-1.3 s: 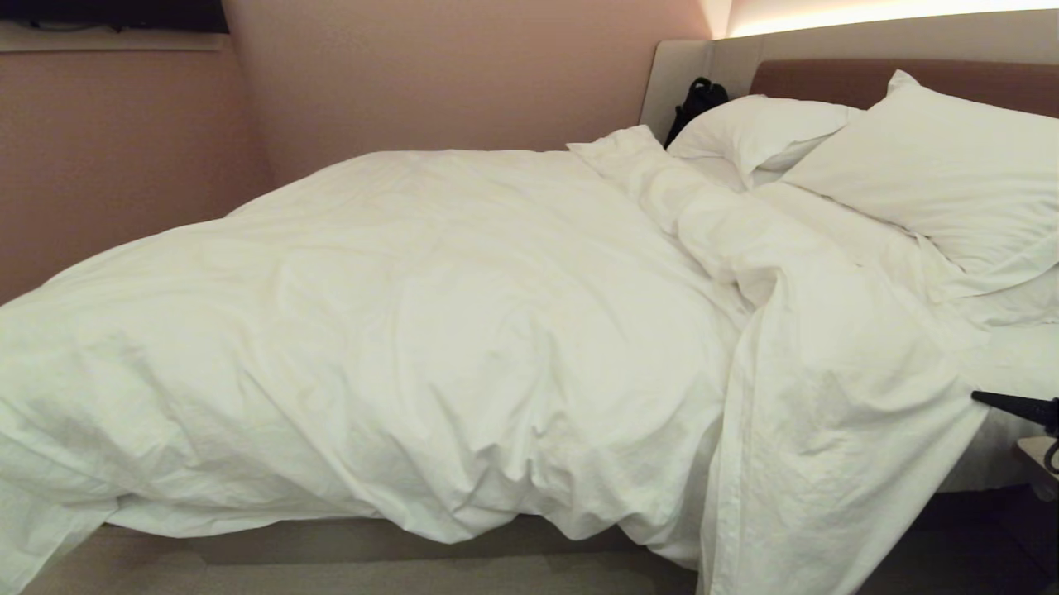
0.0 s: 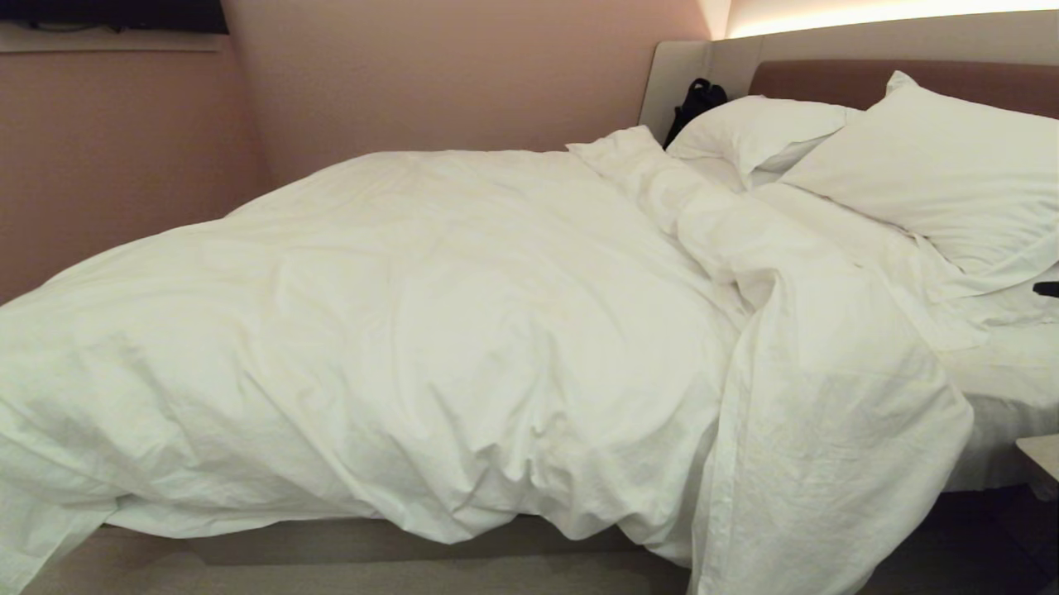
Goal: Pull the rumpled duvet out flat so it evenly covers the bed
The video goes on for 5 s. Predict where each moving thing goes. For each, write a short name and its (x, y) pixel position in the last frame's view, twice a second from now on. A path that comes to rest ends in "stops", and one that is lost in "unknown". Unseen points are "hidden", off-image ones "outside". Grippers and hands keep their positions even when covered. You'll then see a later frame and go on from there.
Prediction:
white duvet: (498, 357) (498, 357) (498, 357) (498, 357) (498, 357) (498, 357) (498, 357) (499, 361) (504, 372) (514, 390) (513, 397)
robot's right gripper: (1043, 279) (979, 260) (998, 275) (1010, 299) (984, 322) (962, 316) (963, 303) stops

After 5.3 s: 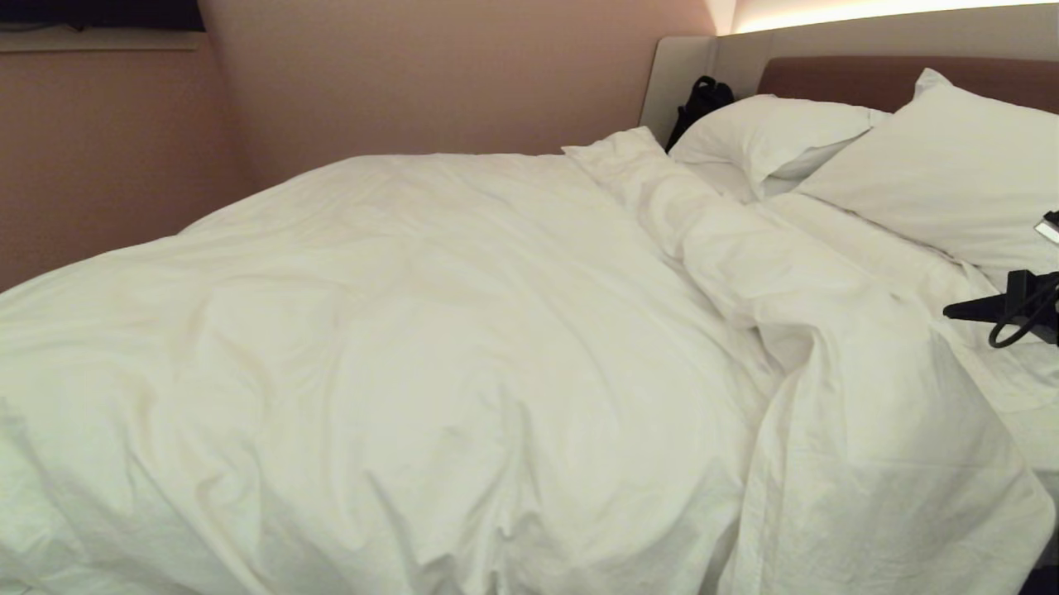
white duvet: (508, 397) (492, 396) (483, 395) stops
robot's right gripper: (955, 301) (946, 309) (935, 335) (929, 321) (923, 332) (920, 360) (917, 366) (904, 377) (872, 396) (858, 402) (859, 405)

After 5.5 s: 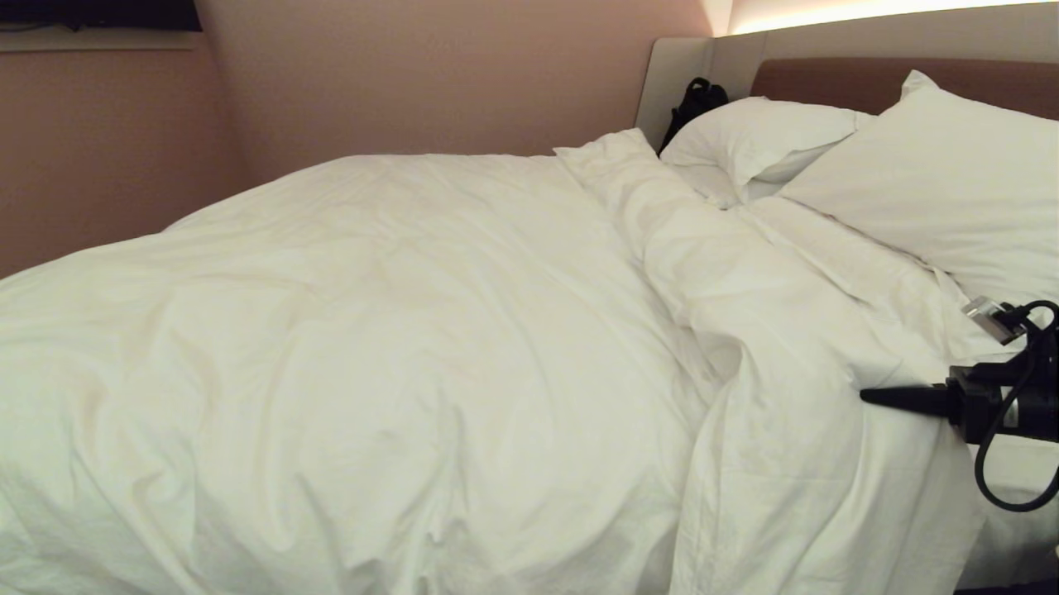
white duvet: (482, 393) (492, 392) (506, 391) (520, 388) (534, 385) (542, 383) (543, 384) (539, 386) (534, 388) stops
robot's right gripper: (869, 391) (924, 358) (969, 349) (1024, 322) outside outside outside outside outside (1019, 293) (991, 283)

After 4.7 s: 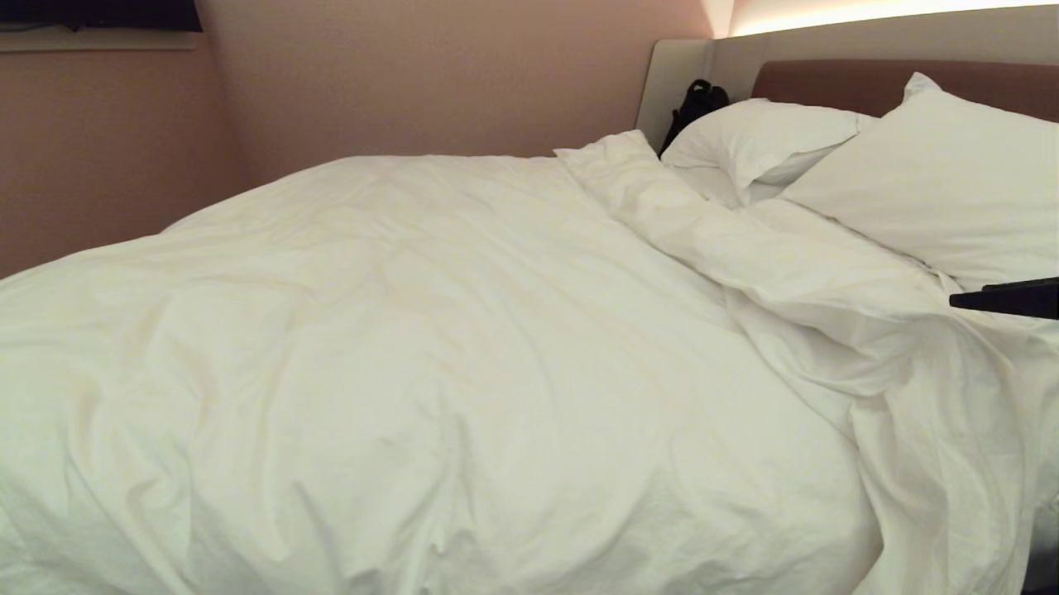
robot's right gripper: (996, 287) (968, 295) (945, 332) (983, 336) (970, 366) (959, 393) (953, 405) (915, 399) (906, 397) (945, 362) (1023, 305)

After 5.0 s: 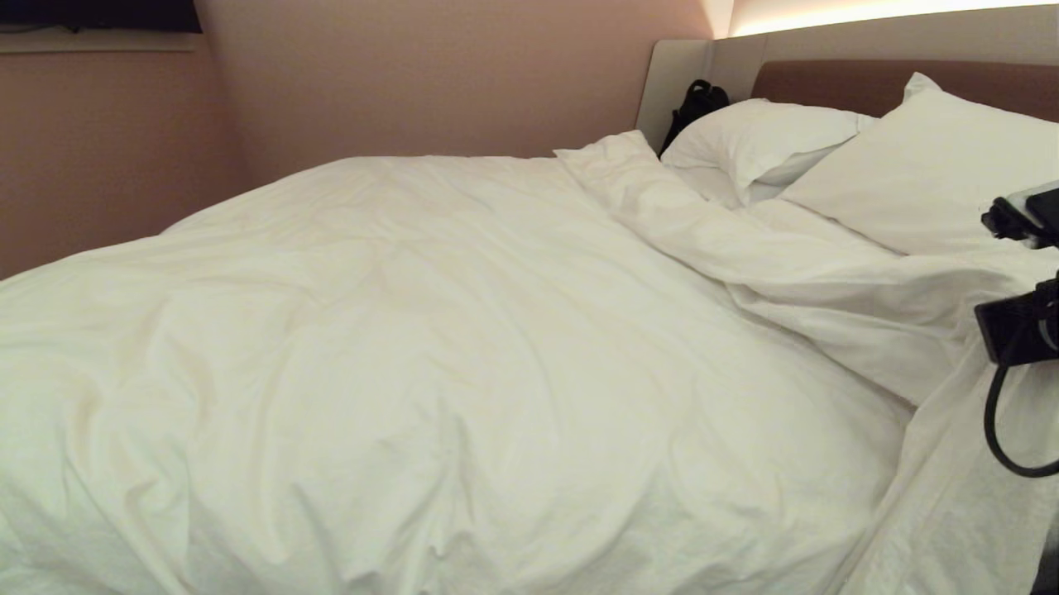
white duvet: (534, 388) (530, 390) (511, 393) (500, 395) (489, 396) (482, 396) (485, 396) stops
robot's right gripper: (1023, 305) (989, 314) (933, 354) (888, 444) (807, 462) (744, 472) (725, 464) (802, 413) (862, 321) (840, 278) (931, 202)

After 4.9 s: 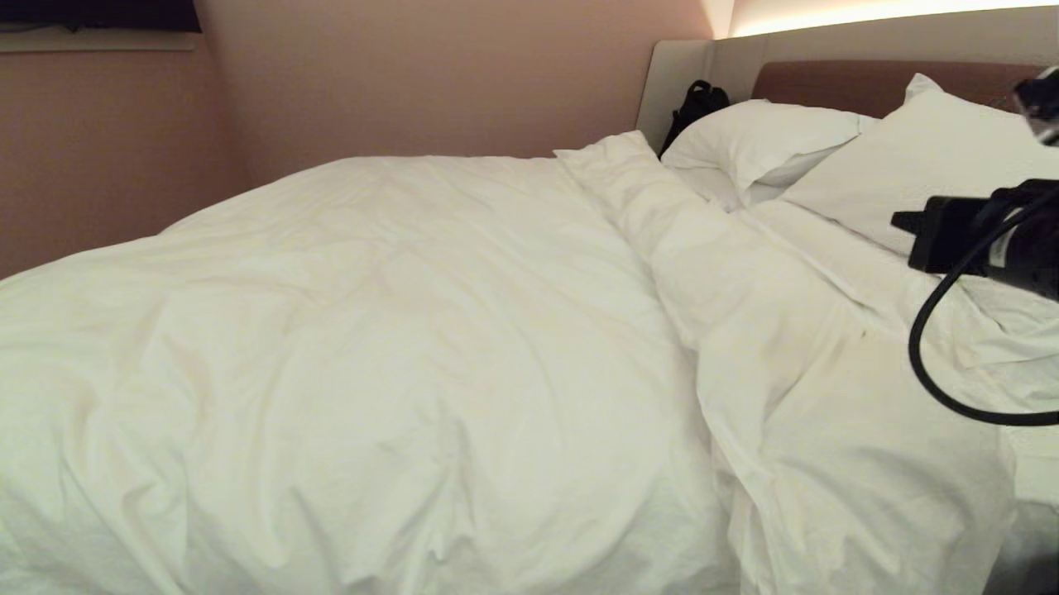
robot's right gripper: (912, 214) outside outside stops

